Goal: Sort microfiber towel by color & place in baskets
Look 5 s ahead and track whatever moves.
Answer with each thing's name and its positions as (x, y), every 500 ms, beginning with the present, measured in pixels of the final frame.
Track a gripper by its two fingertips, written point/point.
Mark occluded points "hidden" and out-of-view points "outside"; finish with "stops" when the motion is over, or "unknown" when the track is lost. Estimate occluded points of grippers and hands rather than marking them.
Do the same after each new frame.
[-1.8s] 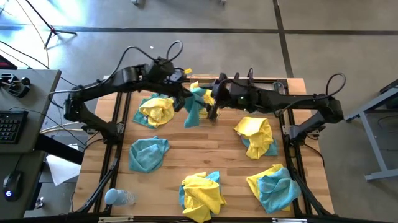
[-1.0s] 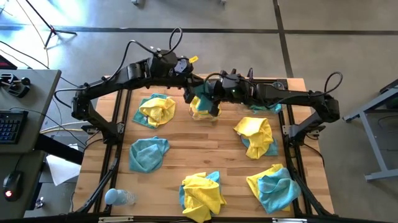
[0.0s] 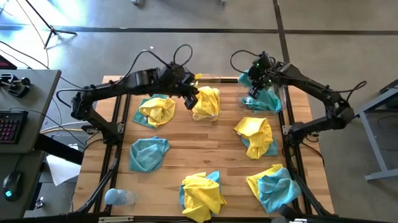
teal microfiber towel: (251, 86) (252, 95) stops
robot's left gripper: (197, 90)/(198, 92) (200, 95)/(202, 97) (200, 95)/(202, 97) (201, 96)/(202, 97) (201, 96)/(202, 97) (200, 96)/(202, 98) (192, 104)/(193, 106) (174, 108)/(174, 109) (167, 111)/(167, 112) stops
robot's right gripper: (252, 85)/(252, 85) (252, 100)/(252, 100) (254, 99)/(257, 95) (248, 100)/(251, 96) (249, 105)/(250, 104) (253, 98)/(256, 95) (262, 101)/(266, 99) (243, 109)/(247, 108) (240, 146)/(244, 144) (233, 175)/(236, 173) (219, 190)/(221, 186)

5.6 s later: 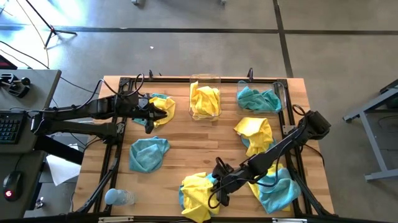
yellow microfiber towel: (200, 198) (200, 178) (201, 131) (202, 104) (203, 100) stops
robot's left gripper: (166, 114)/(167, 115) (167, 114)/(167, 116) (167, 113)/(167, 115) (167, 105)/(168, 107) (166, 100)/(167, 102) (164, 96)/(165, 98) stops
robot's right gripper: (212, 192)/(212, 191) (208, 175)/(208, 175) (207, 126)/(207, 126) (210, 85)/(210, 85) (207, 99)/(207, 99) (202, 103)/(202, 103) (205, 102)/(206, 98) (198, 103)/(199, 101) (205, 109)/(205, 109) (196, 95)/(196, 95) (199, 109)/(199, 109)

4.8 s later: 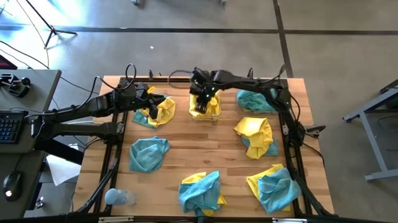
robot's left gripper: (164, 97)/(165, 98) (164, 98)/(165, 100) (165, 102)/(166, 103) (166, 113)/(167, 114) (166, 116)/(166, 116) (166, 112)/(166, 112) (166, 112)/(166, 112) (166, 111)/(166, 113) (169, 113)/(171, 118) (158, 131)/(161, 136) (154, 140)/(156, 145)
robot's right gripper: (197, 106)/(197, 106) (200, 102)/(200, 102) (203, 102)/(203, 102) (211, 132)/(211, 132) (238, 153)/(238, 153) (268, 165)/(268, 165) (266, 153)/(267, 153) (260, 150)/(264, 147) (259, 149)/(263, 146) stops

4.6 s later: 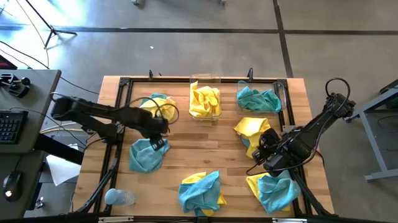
teal microfiber towel: (148, 154) (149, 154) (157, 148) (169, 140) (181, 131) (200, 122) (225, 112) (247, 104) (259, 100) stops
robot's left gripper: (155, 135)/(158, 140) (156, 142)/(157, 146) (168, 137)/(168, 137) (181, 117)/(181, 117) (190, 118)/(190, 118) (188, 118)/(188, 118) (186, 111)/(186, 116) (181, 105)/(182, 109) (181, 91)/(183, 95) (181, 87)/(183, 91) (180, 87)/(183, 90)
robot's right gripper: (258, 147)/(262, 144) (258, 146)/(262, 143) (249, 139)/(254, 136) (212, 125)/(214, 119) (188, 127)/(192, 116) (184, 123)/(184, 122) (211, 116)/(211, 116) (252, 85)/(252, 85) (264, 89)/(264, 89) (261, 97)/(263, 96) (266, 90)/(273, 88)

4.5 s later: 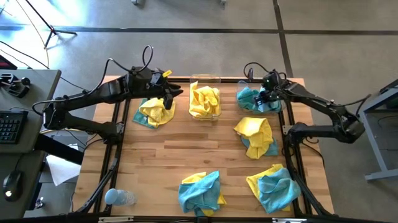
robot's left gripper: (181, 87)/(183, 91) (180, 87)/(183, 90) (180, 87)/(183, 90) (180, 88)/(182, 91) (180, 87)/(182, 90) (179, 88)/(182, 91) (179, 89)/(181, 92) (179, 89)/(181, 92) (179, 89)/(181, 92) (178, 89)/(180, 93) (171, 99)/(172, 103)
robot's right gripper: (261, 97)/(263, 96) (266, 90)/(273, 88) (261, 98)/(262, 97) (256, 104)/(257, 104) (260, 95)/(260, 95) (260, 92)/(260, 92) (257, 96)/(261, 95) (253, 99)/(255, 98) (255, 97)/(257, 97) (256, 94)/(257, 94) (245, 113)/(245, 113)

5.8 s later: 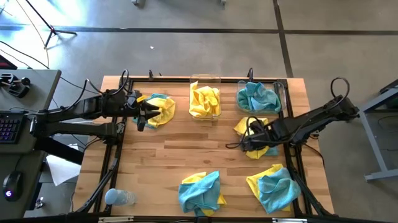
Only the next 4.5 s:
yellow microfiber towel: (255, 135) (255, 135) (253, 134) (252, 131) (240, 107) (214, 82) (205, 83) (206, 89) (206, 91) (207, 94)
robot's left gripper: (159, 109)/(160, 113) (159, 109)/(160, 113) (160, 110)/(160, 114) (160, 112)/(160, 115) (160, 112)/(160, 115) (160, 111)/(160, 115) (159, 107)/(160, 110) (157, 101)/(159, 105) stops
robot's right gripper: (252, 144)/(252, 144) (256, 136)/(261, 136) (250, 135)/(260, 136) (254, 135)/(256, 135) (248, 109)/(248, 109) (217, 89)/(218, 89) (208, 85)/(208, 85) (209, 95)/(209, 95) (212, 94)/(214, 89) (208, 90)/(208, 90)

